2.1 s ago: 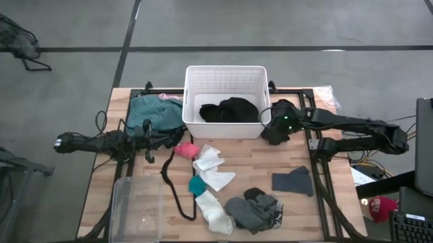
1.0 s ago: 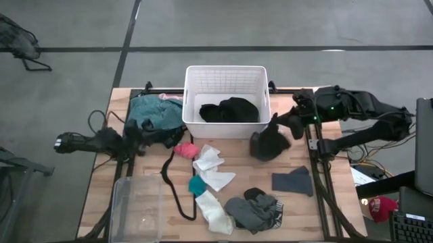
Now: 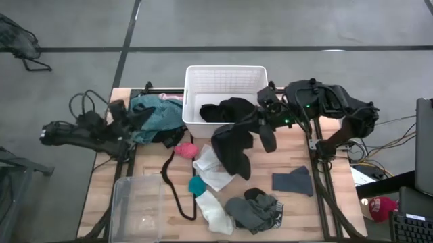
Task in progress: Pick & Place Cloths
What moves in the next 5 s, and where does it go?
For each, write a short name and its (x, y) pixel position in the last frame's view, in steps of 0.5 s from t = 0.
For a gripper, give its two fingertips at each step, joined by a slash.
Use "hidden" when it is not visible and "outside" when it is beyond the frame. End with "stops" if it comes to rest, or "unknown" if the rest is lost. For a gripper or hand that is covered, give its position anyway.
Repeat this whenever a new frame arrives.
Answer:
black underwear: (232, 149) (220, 153) (230, 146) (232, 143) (228, 143) (200, 148) (170, 152) (147, 182) (131, 208) (138, 216) (141, 214)
robot's left gripper: (166, 112)/(165, 115) (202, 122)/(200, 135) (226, 148)/(224, 163) (235, 139)/(239, 153) (233, 148)/(233, 149) (201, 143)/(201, 143) (154, 152)/(154, 152) (131, 198)/(131, 199) (123, 221)/(123, 222) (131, 216)/(131, 217) (136, 207)/(140, 216)
robot's right gripper: (235, 127)/(235, 127) (230, 124)/(230, 124) (227, 124)/(227, 124) (226, 124)/(226, 124) (227, 127)/(227, 127) (228, 132)/(228, 128) (226, 132)/(228, 119) (224, 138)/(226, 124) (224, 136)/(226, 125) stops

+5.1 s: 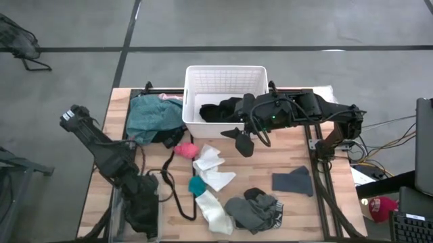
teal shirt: (154, 117) (154, 117) (154, 117) (154, 117) (155, 117) (156, 117) (158, 113) (164, 103) (173, 97) (183, 98) (193, 94)
robot's left gripper: (136, 204)/(140, 214) (149, 159)/(156, 165) (155, 120)/(164, 124) (160, 121)/(167, 126) (159, 121)/(164, 125) (157, 120)/(157, 120) (146, 95)/(146, 95) (150, 77)/(150, 77) (177, 61)/(177, 61) (209, 64)/(209, 64) (202, 63)/(202, 63)
robot's right gripper: (221, 134)/(224, 123) (220, 132)/(222, 121) (218, 134)/(221, 123) (219, 133)/(221, 124) (218, 131)/(220, 125) (219, 130)/(220, 126) (216, 126)/(217, 122) (206, 120)/(209, 108) (196, 105)/(203, 91) (184, 101)/(189, 89) (198, 82)/(198, 82)

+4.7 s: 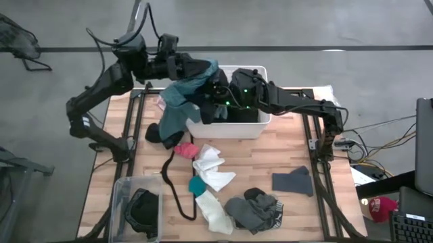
teal shirt: (187, 98) (197, 91) (205, 88) (207, 100) (209, 112) (206, 121) (206, 121) (206, 121) (206, 121) (207, 121) (207, 115)
robot's left gripper: (211, 64)/(211, 64) (197, 63)/(197, 63) (197, 65)/(197, 65) (213, 58)/(213, 58) (219, 72)/(220, 72) (205, 93)/(208, 96) (170, 118)/(175, 125) (174, 130)/(179, 136) (178, 137)/(184, 140) (190, 136)/(190, 136) (190, 101)/(190, 101)
robot's right gripper: (185, 95)/(189, 87) (207, 73)/(207, 73) (233, 55)/(233, 55) (240, 64)/(240, 64) (241, 77)/(246, 71) (235, 91)/(242, 81) (233, 96)/(240, 86) (231, 99)/(238, 89) stops

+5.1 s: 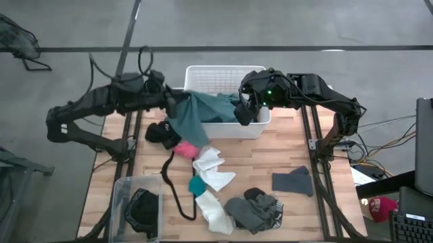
teal shirt: (206, 113) (210, 97) (216, 99) (219, 103) stops
robot's left gripper: (190, 92)/(190, 92) (200, 54)/(200, 54) (214, 52)/(214, 52) (215, 82)/(217, 83) (190, 88)/(196, 93) (157, 101)/(165, 105) (153, 122)/(160, 126) (160, 132)/(166, 136) (157, 139)/(164, 143) (164, 138)/(165, 138) (167, 121)/(167, 121)
robot's right gripper: (231, 102)/(238, 92) (231, 105)/(238, 95) (232, 105)/(238, 97) (231, 108)/(238, 97) (230, 110)/(239, 98) (231, 109)/(238, 99) (231, 109)/(238, 99) (231, 109)/(238, 99) (231, 108)/(237, 99) (230, 109)/(237, 99) (229, 113)/(236, 104)

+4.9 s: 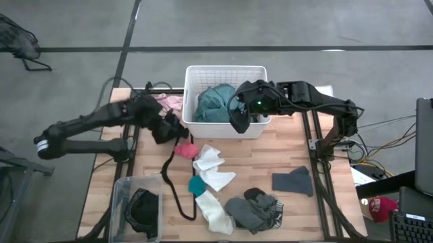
black underwear with printed waistband: (168, 128) (166, 122) (180, 119) (192, 121) (202, 124) (210, 126) (230, 160) (250, 193) (250, 202) (250, 209) (254, 212)
robot's left gripper: (168, 125)/(168, 125) (163, 109)/(163, 109) (179, 102)/(179, 102) (202, 100)/(201, 100) (212, 109)/(211, 110) (205, 124)/(203, 124) (205, 125)/(203, 126) (206, 121)/(205, 122) (209, 113)/(208, 114) (209, 115)/(208, 116) (209, 119)/(209, 120)
robot's right gripper: (229, 111)/(237, 101) (216, 122)/(221, 112) (202, 121)/(206, 106) (201, 130)/(202, 114) (200, 127)/(201, 119) (212, 125)/(212, 125) (239, 145)/(239, 145) (251, 194)/(251, 193) (250, 207)/(250, 207) (258, 222)/(258, 222) (261, 230)/(261, 230)

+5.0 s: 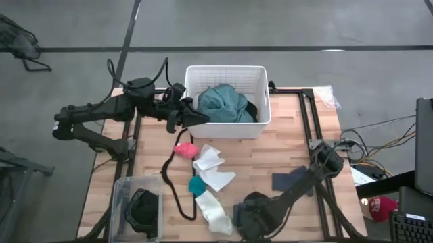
plain white socks: (212, 168) (212, 168) (212, 168) (212, 168) (212, 168) (212, 168) (214, 168) (212, 168) (199, 167) (171, 152) (173, 141)
robot's left gripper: (209, 119)/(209, 120) (209, 122)/(208, 122) (206, 132)/(205, 133) (205, 150)/(205, 153) (201, 159)/(201, 169) (200, 163)/(201, 172) (207, 165)/(208, 167) (212, 162)/(212, 162) (197, 151)/(197, 151) (154, 138)/(154, 138) (159, 129)/(159, 129)
robot's right gripper: (261, 230)/(261, 230) (258, 230)/(259, 223) (251, 225)/(252, 211) (240, 200)/(245, 189) (242, 168)/(250, 157) (239, 158)/(247, 148) (241, 146)/(247, 136) (254, 127)/(258, 119) (252, 117)/(256, 112) (244, 117)/(247, 114) (242, 126)/(244, 124)

